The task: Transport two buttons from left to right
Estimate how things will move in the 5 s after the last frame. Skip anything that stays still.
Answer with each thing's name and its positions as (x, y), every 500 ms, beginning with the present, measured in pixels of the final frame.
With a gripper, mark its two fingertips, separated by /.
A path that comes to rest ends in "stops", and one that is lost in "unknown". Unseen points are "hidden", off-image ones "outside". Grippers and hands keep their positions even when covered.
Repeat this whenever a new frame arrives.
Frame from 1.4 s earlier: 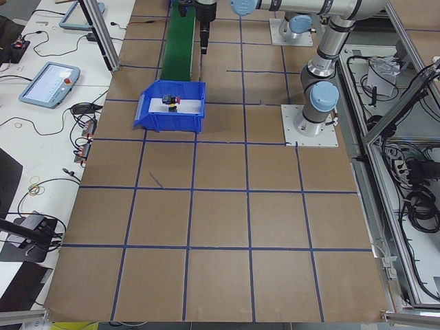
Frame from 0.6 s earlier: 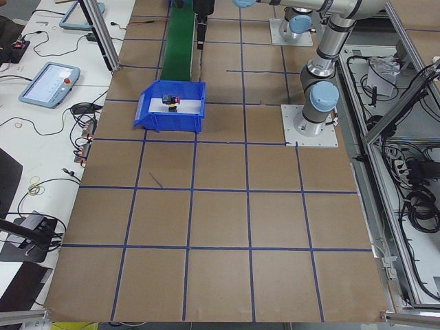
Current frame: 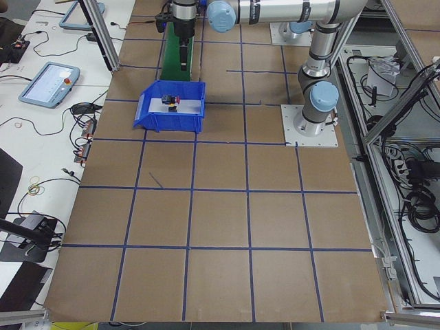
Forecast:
red push button: (170, 100) (170, 100) (170, 100) (170, 100) (170, 100) (170, 99) (169, 99) (170, 94) (171, 83) (173, 72) (172, 69)
robot's left gripper: (185, 71)/(185, 59) (174, 84)/(175, 72) (172, 92)/(173, 79) (169, 97)/(170, 84) (168, 103)/(169, 89) (172, 106)/(172, 93) (173, 105)/(173, 97) (171, 101)/(171, 95) (171, 88)/(171, 82) (174, 74)/(174, 68) (175, 74)/(174, 69)

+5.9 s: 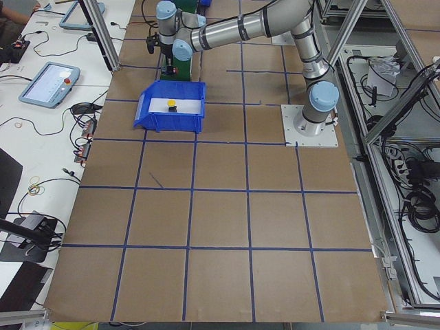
red push button: (169, 71) (169, 71) (170, 71) (170, 71) (170, 70) (171, 68) hidden hidden hidden hidden (173, 58)
yellow push button: (172, 106) (172, 106) (172, 106) (172, 106) (172, 106) (172, 106) (172, 106) (172, 106) (172, 106) (172, 99) (171, 86)
robot's left gripper: (170, 75)/(169, 70) (170, 75)/(170, 68) (170, 71)/(170, 59) (161, 82)/(161, 68) (159, 95)/(158, 81) (163, 103)/(163, 89) (167, 109)/(167, 95) (170, 111)/(170, 97) (171, 111)/(171, 100) (169, 106)/(169, 100) (170, 90)/(170, 84)

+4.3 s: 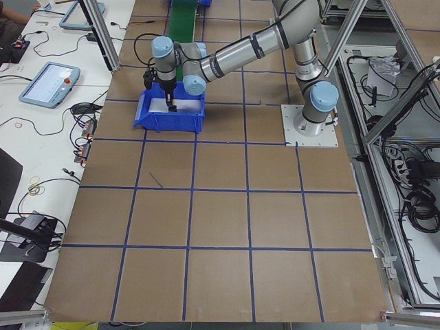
yellow push button: (172, 106) (172, 92) (171, 79) (169, 70) (170, 67) stops
robot's left gripper: (171, 109)/(171, 102) (168, 99)/(168, 93) (171, 80)/(170, 73) (169, 71)/(168, 65) (171, 65)/(170, 59) (171, 66)/(170, 61) (170, 68)/(170, 63) (170, 69)/(169, 64) (169, 71)/(168, 61) (167, 68)/(166, 55) (167, 70)/(166, 58)

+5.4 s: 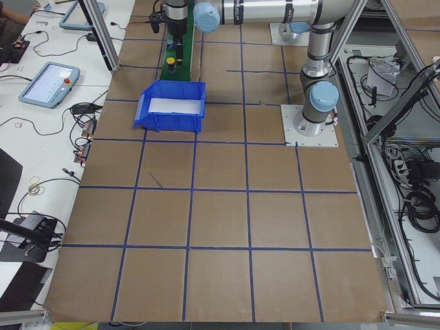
red push button: (174, 45) (174, 43) (174, 42) (175, 41) (175, 39) (175, 38) (175, 36) (176, 35) (176, 34) stops
yellow push button: (171, 65) (171, 64) (172, 62) (172, 61) (172, 59) (173, 58) (173, 56) (173, 55) (173, 53) stops
robot's left gripper: (181, 65)/(179, 52) (196, 67)/(193, 54) (190, 72)/(190, 58) (174, 58)/(173, 45) (173, 50)/(171, 39) (169, 51)/(168, 39) (165, 51)/(164, 40) (165, 51)/(165, 39) (165, 51)/(164, 39) (164, 50)/(163, 39) (166, 46)/(165, 34)

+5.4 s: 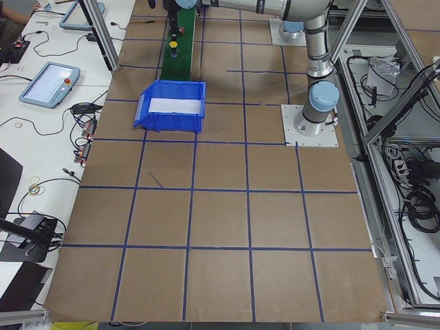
red push button: (176, 30) (176, 28) (177, 27) (177, 25) (177, 24) (177, 23) (177, 21) (178, 20) (178, 19) stops
yellow push button: (174, 49) (174, 47) (174, 45) (175, 44) (175, 42) (175, 41) (175, 39) (175, 38) (175, 36) stops
robot's left gripper: (178, 44)/(176, 31) (196, 61)/(189, 48) (202, 52)/(196, 37) (202, 51)/(198, 36) (205, 51)/(201, 36) (205, 53)/(202, 38) (204, 54)/(202, 40) stops
robot's right gripper: outside outside (174, 2)/outside (175, 4)/outside (175, 6)/outside (175, 7)/(177, 1) stops

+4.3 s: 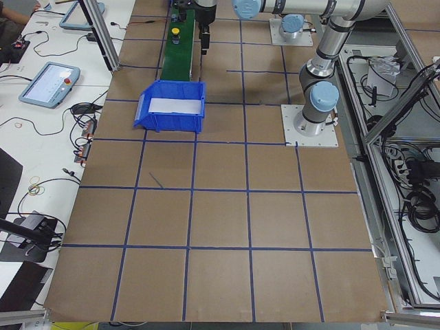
red push button: (178, 18) (178, 16) (178, 15) (178, 14) (179, 13) (179, 11) (179, 10) (179, 9) (179, 8) stops
yellow push button: (175, 36) (176, 34) (176, 32) (176, 31) (176, 30) (176, 28) (177, 26) (177, 25) (177, 23) stops
robot's right gripper: (176, 10)/(178, 3) (175, 10)/(178, 3) (175, 10)/(178, 4) (176, 14)/(179, 8) (177, 17)/(179, 11) (177, 15)/(178, 12) outside outside outside outside outside

